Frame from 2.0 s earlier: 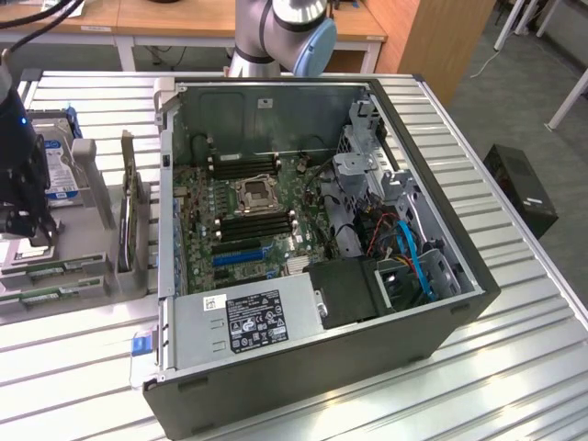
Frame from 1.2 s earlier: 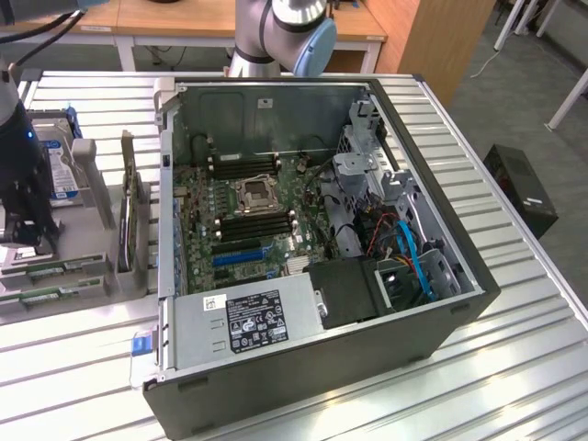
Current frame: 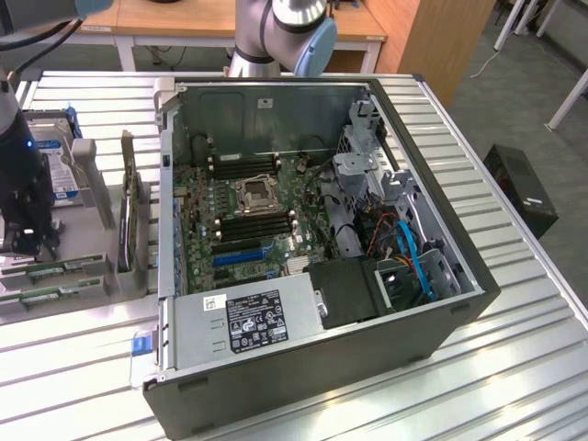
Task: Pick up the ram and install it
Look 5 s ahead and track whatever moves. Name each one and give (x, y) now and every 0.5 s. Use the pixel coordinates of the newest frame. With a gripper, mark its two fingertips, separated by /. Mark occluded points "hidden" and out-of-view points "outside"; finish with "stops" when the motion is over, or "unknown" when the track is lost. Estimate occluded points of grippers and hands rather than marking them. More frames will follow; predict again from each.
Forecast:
black gripper: (55, 262)/(59, 244) (52, 270)/(56, 252) (50, 275)/(55, 256) (50, 277)/(54, 259) (52, 283)/(57, 264) (55, 289)/(60, 269) (57, 293)/(62, 273) (58, 295)/(63, 275) (59, 296)/(63, 277) (62, 295)/(66, 275) (64, 293)/(68, 274)

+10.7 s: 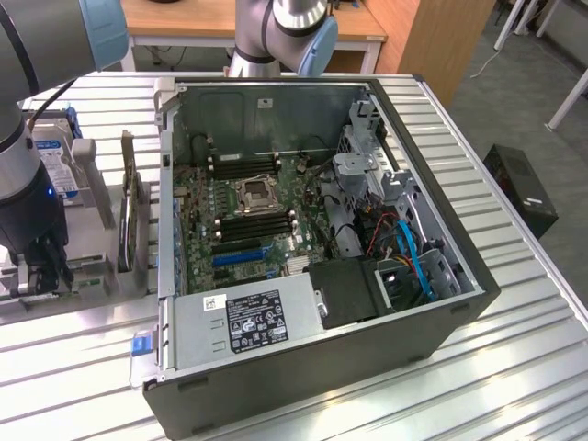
green RAM stick: (51, 295) (51, 295) (51, 295) (51, 295) (51, 295) (51, 294) (49, 291) (47, 285) (45, 277) (42, 269) (39, 260)
black gripper: (68, 291)/(70, 283) (68, 291)/(70, 283) (68, 290)/(69, 285) (68, 289)/(69, 286) (68, 289)/(69, 286) (67, 289)/(68, 285) (66, 285)/(67, 281) (63, 280)/(64, 276) (58, 272)/(59, 269) (53, 265)/(55, 261) (48, 257)/(50, 254)

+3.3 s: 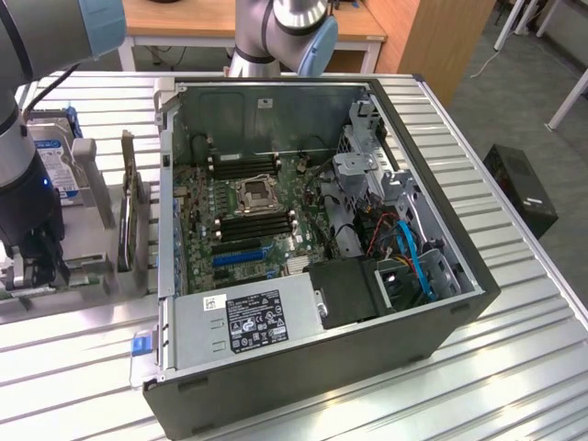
green RAM stick: (49, 289) (46, 280) (43, 272) (40, 264) (37, 255) (32, 242) (28, 232) (22, 217) (18, 203) (15, 191) (13, 180)
black gripper: (65, 283)/(66, 279) (60, 275)/(61, 272) (55, 268)/(57, 264) (50, 260)/(52, 257) (45, 253)/(47, 249) (37, 240)/(39, 237) (29, 229)/(31, 225) (21, 215)/(23, 211) (13, 202)/(15, 198) outside outside

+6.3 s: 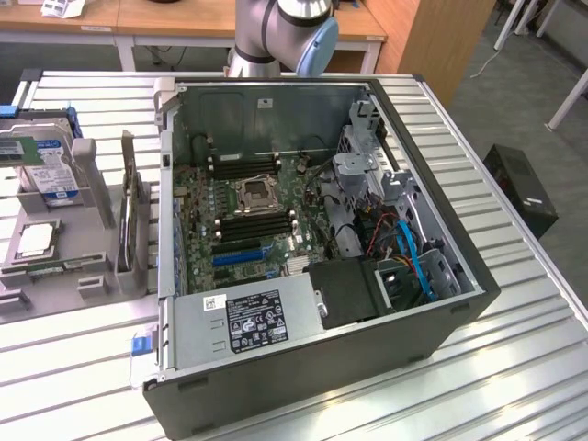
green RAM stick: (7, 152) (7, 152) (8, 152) (12, 152) (19, 151) (30, 150) (46, 149) (65, 148) (84, 146) (103, 145) (126, 144)
black gripper: outside outside outside outside (13, 148)/(16, 144) (33, 147)/(36, 143) (55, 145)/(58, 142) (78, 144)/(80, 140) (100, 143)/(102, 139) (123, 141)/(125, 138) (146, 140)/(147, 136)

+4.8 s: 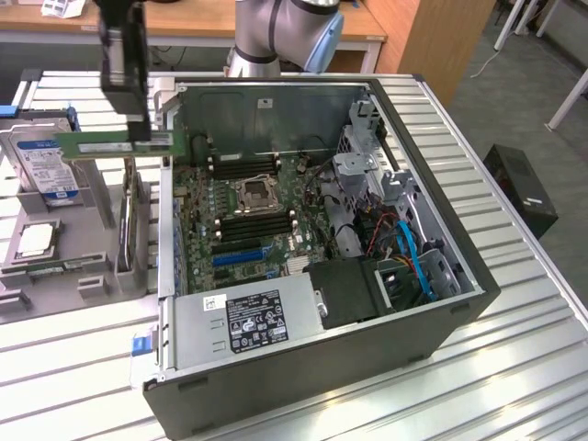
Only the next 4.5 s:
green RAM stick: (120, 144) (137, 143) (160, 142) (179, 141) (196, 139) (213, 138) (231, 137) (236, 137) stops
black gripper: (140, 141)/(141, 137) (157, 139)/(158, 136) (179, 138)/(180, 135) (198, 137)/(199, 134) (215, 136)/(216, 133) (233, 135)/(233, 132) (249, 134)/(249, 131) (255, 134)/(255, 130) stops

